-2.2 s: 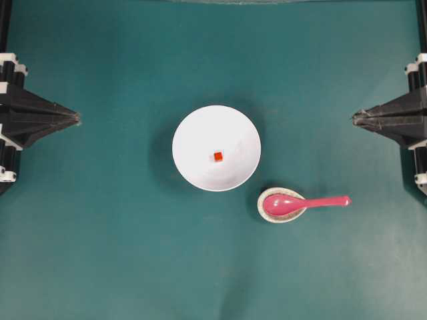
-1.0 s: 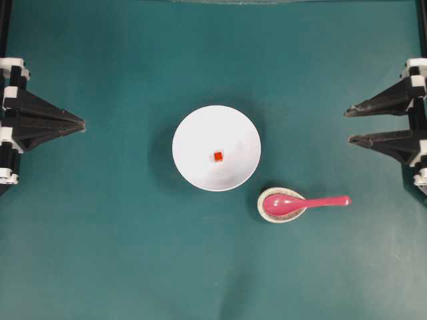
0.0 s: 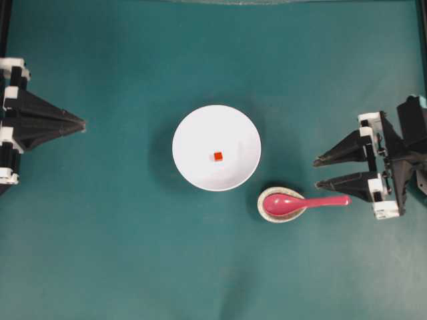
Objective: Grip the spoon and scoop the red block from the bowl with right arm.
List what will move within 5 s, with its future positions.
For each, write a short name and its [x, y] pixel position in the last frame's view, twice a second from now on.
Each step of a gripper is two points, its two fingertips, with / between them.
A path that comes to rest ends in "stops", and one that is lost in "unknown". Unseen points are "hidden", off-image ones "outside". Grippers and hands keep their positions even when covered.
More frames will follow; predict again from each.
robot's right gripper: [322, 193]/[318, 155] [322, 208]/[319, 173] [322, 217]/[318, 183] [320, 217]/[317, 183] [319, 216]/[316, 182] [323, 221]/[318, 187] [322, 220]/[318, 188] [321, 218]/[317, 188] [320, 216]/[317, 186] [319, 215]/[316, 187] [318, 213]/[316, 190]

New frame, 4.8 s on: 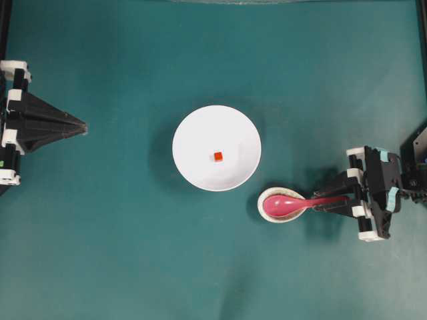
pink spoon: [304, 204] [301, 205] [291, 203] [277, 164] [264, 146] [252, 143] [249, 141] [251, 143] [247, 147] [239, 151] [228, 148]
red block: [218, 157] [218, 157] [218, 157] [218, 157] [218, 157] [218, 157] [218, 157] [218, 157] [217, 156] [211, 155] [202, 151]
robot's right gripper: [318, 213]/[316, 190] [315, 214]/[313, 191] [309, 212]/[305, 187] [296, 172]/[296, 147] [283, 151]/[285, 127] [263, 155]/[266, 132] [261, 144]/[266, 121] [262, 148]/[267, 126] [257, 152]/[262, 130] [244, 155]/[249, 133] [225, 150]/[230, 128]

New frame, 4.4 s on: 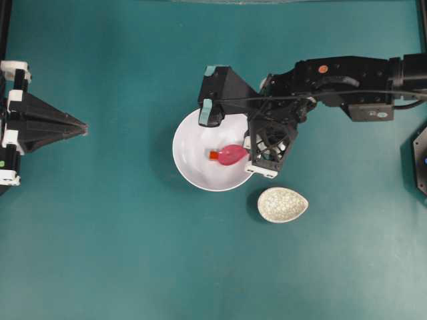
pink spoon: [242, 152] [231, 149] [220, 146] [209, 143] [217, 147] [226, 146] [238, 145] [237, 143] [237, 138] [238, 132] [238, 127]
red block: [213, 155] [204, 152] [195, 148] [186, 145] [191, 149] [200, 147] [211, 145] [210, 141] [208, 136] [208, 131] [208, 126]
robot's right gripper: [250, 156]/[255, 134] [227, 151]/[232, 129] [219, 148]/[224, 126] [216, 147]/[222, 125] [226, 154]/[231, 132] [235, 154]/[241, 132] [251, 155]/[255, 133] [250, 152]/[254, 129] [254, 147]/[257, 123] [258, 140]/[262, 114] [256, 137]/[259, 111]

